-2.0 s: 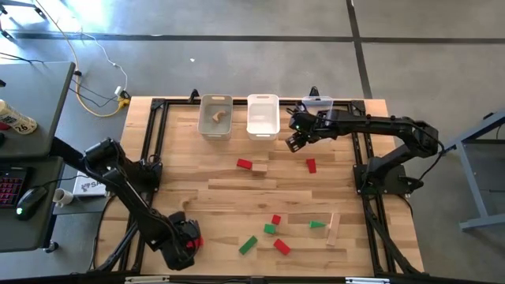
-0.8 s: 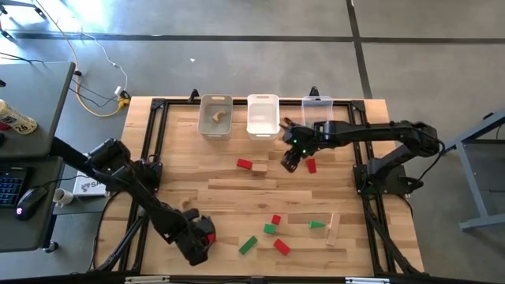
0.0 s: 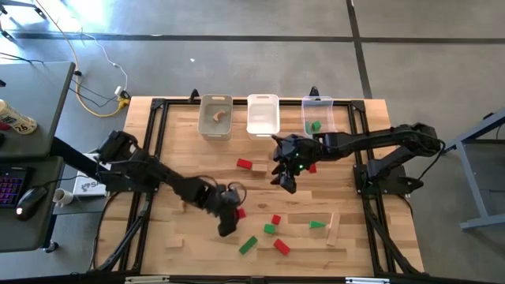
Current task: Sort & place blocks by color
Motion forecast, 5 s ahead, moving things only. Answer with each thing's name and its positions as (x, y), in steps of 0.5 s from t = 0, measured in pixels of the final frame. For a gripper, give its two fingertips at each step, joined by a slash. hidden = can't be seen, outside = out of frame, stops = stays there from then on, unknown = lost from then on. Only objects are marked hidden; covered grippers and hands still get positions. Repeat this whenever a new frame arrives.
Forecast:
red rectangular block: (238, 214) (259, 196) (271, 184) (273, 178) (273, 169) (273, 160) (273, 135) (270, 113) (264, 110) (264, 120) (266, 122)
robot's left gripper: (235, 213)/(236, 218) (258, 193)/(259, 197) (268, 184)/(268, 189) (271, 178)/(272, 183) (270, 170)/(271, 179) (264, 163)/(265, 175) (247, 144)/(249, 157) (230, 125)/(235, 137) (218, 125)/(224, 136) (217, 135)/(223, 146) (218, 140)/(224, 150)
robot's right gripper: (271, 183)/(272, 175) (273, 187)/(272, 176) (273, 188)/(271, 176) (273, 185)/(272, 173) (272, 180)/(272, 175) (274, 167)/(275, 162) (274, 137)/(277, 133) (269, 106)/(273, 103) (261, 114)/(265, 111) (265, 122)/(268, 119) (264, 122)/(272, 119)

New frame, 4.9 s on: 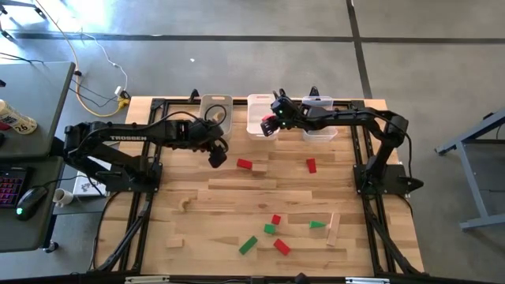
red rectangular block: (268, 120) (261, 129) stops
plain wooden rectangular block: (260, 168) (260, 168) (260, 168) (260, 168) (260, 168) (260, 168) (260, 168) (258, 163) (255, 155) (254, 153) (251, 152)
robot's left gripper: (218, 139)/(225, 149) (210, 143)/(217, 153) (211, 142)/(217, 152) (212, 142)/(219, 151) (214, 141)/(221, 150) (214, 141)/(221, 151) (214, 141)/(221, 151) (218, 145)/(223, 155) (235, 145)/(238, 157) (245, 146)/(246, 157) (246, 149)/(246, 161)
robot's right gripper: (266, 121)/(271, 118) (262, 123)/(269, 118) (255, 150)/(259, 141) (262, 165)/(264, 154) (262, 171)/(263, 160) (261, 174)/(262, 164) (260, 172)/(261, 167) (258, 173)/(260, 168) (257, 160)/(259, 155) (257, 160)/(258, 155) (252, 160)/(252, 155)

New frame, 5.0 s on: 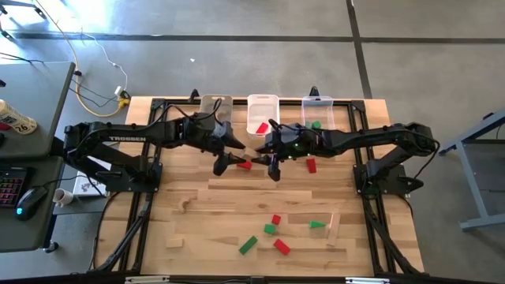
plain wooden rectangular block: (251, 152) (248, 151) (247, 151) (234, 140) hidden hidden hidden hidden (216, 124) stops
robot's left gripper: (246, 149)/(246, 161) (248, 150)/(248, 158) (248, 151)/(248, 156) (231, 136)/(233, 141) (218, 115)/(221, 119) (214, 115)/(218, 120) (216, 117)/(221, 123) (216, 115)/(222, 122) (218, 127)/(223, 133) (220, 136)/(225, 142) (220, 142)/(225, 148)
robot's right gripper: (252, 160)/(252, 155) (249, 159)/(250, 154) (251, 162)/(253, 152) (263, 163)/(268, 154) (267, 172)/(273, 164) (268, 183)/(274, 175) (273, 195)/(279, 186) (280, 206)/(284, 195) (279, 216)/(281, 204) (281, 220)/(281, 207) (277, 224)/(277, 211)

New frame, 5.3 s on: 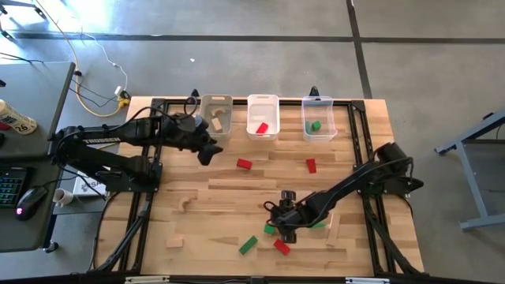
small red cube: hidden hidden hidden (267, 172) (268, 142) (269, 130) (270, 118) (269, 114) (268, 114) (269, 124) (269, 133)
robot's left gripper: (217, 143)/(222, 150) (216, 143)/(221, 151) (211, 145)/(216, 152) (210, 142)/(215, 150) (208, 136)/(215, 144) (205, 129)/(213, 136) stops
robot's right gripper: (276, 224)/(276, 212) (275, 219)/(275, 212) (272, 210)/(272, 205) (266, 176)/(267, 172) (266, 140)/(268, 136) (271, 114)/(274, 110) (269, 116)/(272, 113) stops

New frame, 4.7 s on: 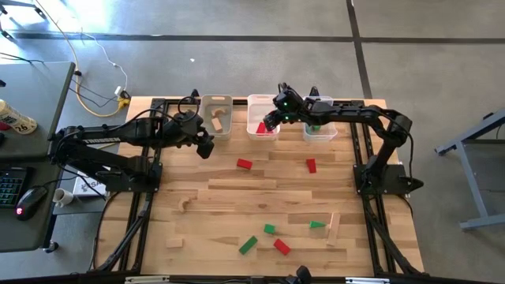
wooden arch block: (184, 204) (184, 204) (184, 204) (184, 204) (184, 204) hidden hidden hidden hidden hidden (208, 109)
robot's left gripper: (206, 129)/(213, 137) (204, 135)/(211, 143) (192, 153)/(200, 159) (183, 178)/(192, 183) (175, 192)/(185, 197) (177, 200)/(186, 205) (179, 201)/(185, 206) (190, 198)/(191, 199) (206, 167)/(208, 168) (219, 134)/(220, 135) (208, 109)/(210, 110)
robot's right gripper: (266, 117)/(272, 113) (271, 118)/(278, 115) (275, 141)/(282, 137) (275, 143)/(282, 138) (277, 146)/(283, 140) (277, 146)/(284, 140) (277, 146)/(283, 140) (276, 147)/(283, 141) (274, 152)/(280, 146) (272, 156)/(279, 150) (289, 158)/(298, 154)

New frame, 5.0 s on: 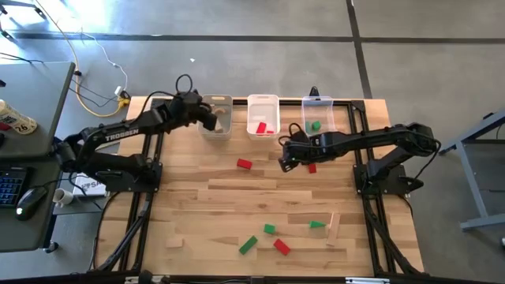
wooden arch block: (208, 109) (211, 109) (215, 109) stops
small green cube: (270, 229) (270, 229) (270, 229) (270, 229) (270, 229) (270, 229) (270, 229) (270, 229) (269, 226) (267, 222) (265, 219)
robot's left gripper: (208, 109)/(210, 110) (212, 113)/(214, 114) (214, 114)/(220, 117) (210, 115)/(217, 120) (211, 131)/(217, 137) (210, 155)/(216, 161) (209, 167)/(215, 172) (208, 170)/(215, 176) (208, 170)/(215, 176) (209, 169)/(215, 175) (207, 165)/(213, 171)
robot's right gripper: (289, 158)/(298, 154) (296, 167)/(304, 162) (289, 174)/(297, 167) (279, 191)/(283, 182) (279, 209)/(282, 199) (277, 221)/(277, 207) (273, 229)/(273, 216) (269, 235)/(269, 222) (268, 234)/(269, 221) (267, 229)/(268, 224) (264, 221)/(265, 216)

